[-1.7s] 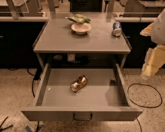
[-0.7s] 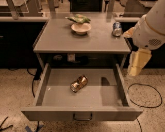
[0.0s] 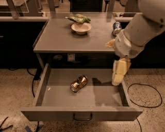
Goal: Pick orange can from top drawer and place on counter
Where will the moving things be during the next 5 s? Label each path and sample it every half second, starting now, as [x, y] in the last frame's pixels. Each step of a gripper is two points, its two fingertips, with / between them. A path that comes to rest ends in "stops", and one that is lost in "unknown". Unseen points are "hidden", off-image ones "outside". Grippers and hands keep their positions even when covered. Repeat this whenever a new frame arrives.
robot gripper: [115, 84]/[106, 45] [108, 89]/[97, 53] [101, 94]/[89, 59] [96, 98]/[83, 64] [95, 98]/[82, 64] [87, 98]/[75, 66] [80, 97]/[70, 68] [79, 97]/[70, 70] [88, 95]/[80, 69] [89, 95]/[81, 69] [91, 95]/[82, 70]

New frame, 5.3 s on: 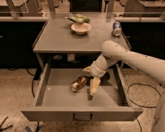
orange can: [79, 84] [79, 84] [79, 84] [79, 84] [79, 84] [79, 84] [79, 85] [80, 85] [80, 85] [84, 82] [86, 78]
robot gripper: [92, 94]/[83, 70] [92, 95]/[83, 71] [90, 95]/[81, 72] [86, 94]/[77, 73] [82, 93]/[74, 74] [79, 89]/[74, 79] [78, 88]/[75, 80] [79, 88]/[75, 80] [80, 88]/[76, 80] [83, 86]/[79, 78] [85, 82]/[81, 73]

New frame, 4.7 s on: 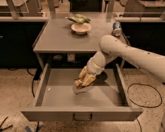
orange can: [85, 81] [86, 76] [87, 72] [88, 67] [88, 57] [88, 45] [86, 34] [83, 26] [82, 27] [81, 29] [81, 31]
robot gripper: [84, 86]/[80, 77] [86, 80]/[82, 70] [87, 76]/[82, 66] [87, 71]/[82, 61] [87, 60]/[82, 50] [88, 48]/[82, 38] [86, 37]/[80, 27] [83, 30]/[78, 21] [82, 30]/[77, 22] [81, 32]/[77, 24] [81, 35]/[79, 26]

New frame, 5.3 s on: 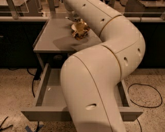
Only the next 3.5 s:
orange can: [81, 31] [81, 31] [81, 31] [85, 35] [88, 40] stops
robot gripper: [81, 35]/[79, 26] [81, 35]/[79, 26] [81, 35]/[79, 26] [83, 37]/[79, 23] [84, 39]/[79, 21] [85, 39]/[80, 20] [88, 36]/[84, 17] [94, 34]/[90, 14]

